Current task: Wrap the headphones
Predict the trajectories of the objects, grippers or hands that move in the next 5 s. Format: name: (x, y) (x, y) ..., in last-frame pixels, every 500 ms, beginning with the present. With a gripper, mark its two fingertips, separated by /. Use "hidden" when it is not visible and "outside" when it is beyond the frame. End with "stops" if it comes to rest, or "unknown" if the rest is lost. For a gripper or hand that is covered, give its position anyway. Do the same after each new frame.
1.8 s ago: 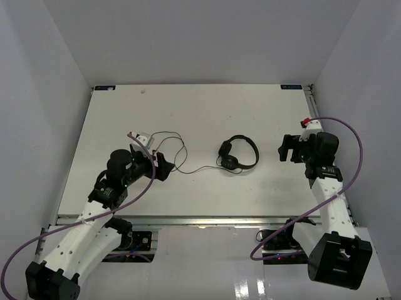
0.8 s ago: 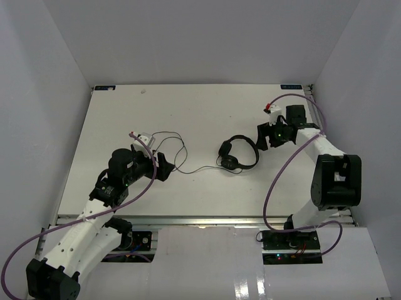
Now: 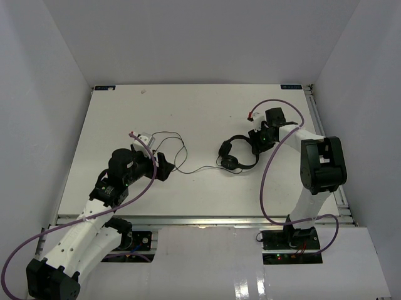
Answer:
black wired headphones: (237, 154) (239, 157) (245, 143) (247, 136) (245, 136) (244, 127) (241, 114) (238, 106) (237, 106) (239, 120) (234, 126)
robot's left gripper: (157, 158)/(174, 165) (161, 158)/(176, 166) (195, 180)/(206, 193) (202, 167)/(212, 186) (203, 167)/(213, 184) (209, 176)/(209, 176) (218, 167)/(218, 167) (226, 164)/(226, 165) (229, 166)/(230, 168) (218, 159)/(220, 161) (202, 159)/(211, 172)
robot's right gripper: (252, 152)/(257, 150) (252, 149)/(253, 148) (263, 134)/(263, 134) (269, 122)/(269, 122) (262, 120)/(263, 119) (263, 116)/(264, 116) (260, 114)/(260, 114) (255, 113)/(255, 113) (259, 112)/(259, 112) (261, 121)/(262, 121) (259, 121)/(260, 121)

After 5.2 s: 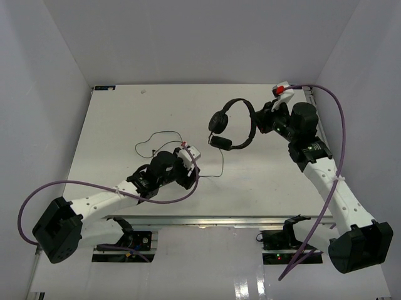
black wired headphones: (231, 126) (234, 130) (234, 135) (234, 138) (233, 136) (235, 130) (240, 113) (243, 113) (238, 134) (232, 147) (226, 150)
robot's left gripper: (189, 164)/(200, 176) (206, 169)/(213, 184) (188, 153)/(200, 167) (200, 170)/(205, 186) (207, 181)/(209, 195) (210, 182)/(210, 183) (210, 176)/(210, 176) (226, 177)/(226, 177) (221, 163)/(221, 163) (212, 150)/(212, 150) (200, 144)/(200, 144)
robot's right gripper: (251, 114)/(251, 114) (248, 112)/(249, 112) (246, 116)/(246, 116) (245, 117)/(246, 116) (245, 116)/(245, 116) (247, 114)/(248, 114) (260, 106)/(261, 106) (267, 110)/(268, 110) (261, 132)/(261, 132) (248, 136)/(249, 136) (242, 139)/(243, 138)

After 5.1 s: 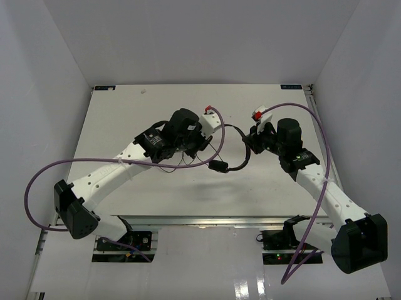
black wired headphones: (226, 150) (227, 161) (226, 159) (226, 151) (227, 143) (228, 134) (229, 125) (231, 122) (233, 120) (233, 118) (232, 109)
robot's left gripper: (201, 144)/(201, 144) (199, 146)/(199, 146) (201, 153)/(201, 153) (201, 152)/(201, 152) (203, 152)/(203, 152) (206, 143)/(212, 147) (200, 148)/(211, 156) (191, 158)/(201, 166) (192, 157)/(202, 167) (195, 172)/(195, 172) (206, 169)/(206, 169)
robot's right gripper: (242, 138)/(243, 138) (240, 144)/(240, 143) (238, 138)/(239, 138) (237, 138)/(237, 138) (238, 134)/(238, 134) (237, 127)/(237, 127) (238, 120)/(238, 120) (241, 116)/(241, 116) (243, 115)/(243, 115) (244, 113)/(244, 113) (252, 110)/(253, 110)

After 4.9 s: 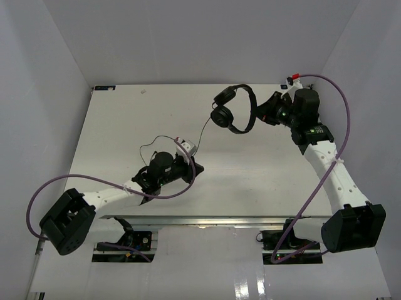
black wired headphones: (232, 109) (233, 111) (234, 126) (234, 137) (229, 147) (227, 156) (225, 167) (223, 163) (224, 158) stops
robot's left gripper: (204, 168)/(204, 168) (221, 174)/(221, 174) (221, 165)/(222, 166) (207, 155)/(209, 156) (204, 148)/(207, 152) (199, 143)/(204, 149) (192, 141)/(199, 148) (187, 143)/(197, 153) (171, 136)/(188, 145) (172, 150)/(188, 163) (178, 165)/(188, 183)
robot's right gripper: (252, 110)/(252, 110) (256, 112)/(257, 112) (256, 123)/(257, 123) (253, 126)/(254, 125) (244, 134)/(244, 134) (239, 141)/(239, 141) (234, 150)/(234, 150) (233, 143)/(233, 143) stops

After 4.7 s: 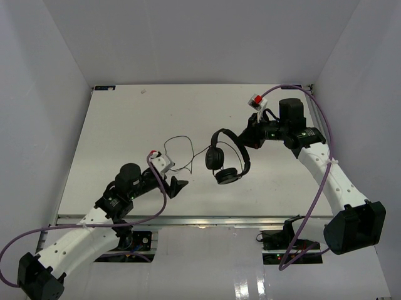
black wired headphones: (227, 158) (227, 160) (227, 156) (224, 140) (223, 119) (232, 120) (236, 127) (236, 137) (232, 151) (227, 160) (225, 161)
robot's left gripper: (176, 164)/(188, 180) (180, 168)/(189, 185) (187, 175)/(187, 175) (192, 177)/(192, 177) (204, 186)/(204, 186) (215, 177)/(215, 177) (225, 176)/(225, 176) (218, 157)/(218, 157) (214, 146)/(214, 146) (203, 151)/(203, 151) (199, 144)/(204, 151)
robot's right gripper: (234, 140)/(234, 140) (233, 142)/(234, 142) (233, 142)/(233, 142) (229, 127)/(229, 127) (240, 116)/(240, 116) (257, 119)/(257, 120) (260, 120)/(261, 120) (259, 131)/(260, 131) (244, 137)/(245, 137) (239, 144)/(239, 144) (233, 142)/(233, 141)

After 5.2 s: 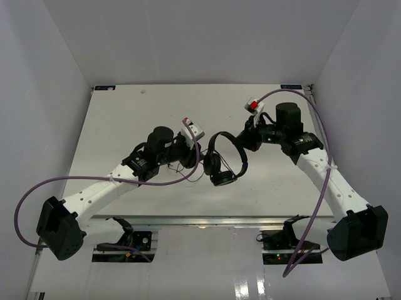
black wired headphones: (224, 161) (229, 146) (234, 136) (237, 131) (237, 129) (237, 128) (237, 128) (236, 128) (237, 119) (241, 115) (244, 125)
robot's left gripper: (200, 149)/(205, 156) (206, 157)/(211, 163) (209, 162)/(213, 166) (212, 170)/(212, 170) (213, 173)/(214, 174) (205, 174)/(212, 185) (208, 169)/(217, 185) (227, 163)/(229, 166) (229, 170)/(229, 170) (233, 181)/(233, 181) (235, 185)/(235, 185)
robot's right gripper: (232, 141)/(232, 140) (236, 129)/(236, 129) (245, 117)/(245, 117) (247, 115)/(247, 115) (247, 115)/(248, 114) (248, 114)/(248, 114) (248, 115)/(248, 114) (247, 115)/(248, 115) (249, 112)/(249, 112) (265, 109)/(266, 109) (269, 121)/(269, 121)

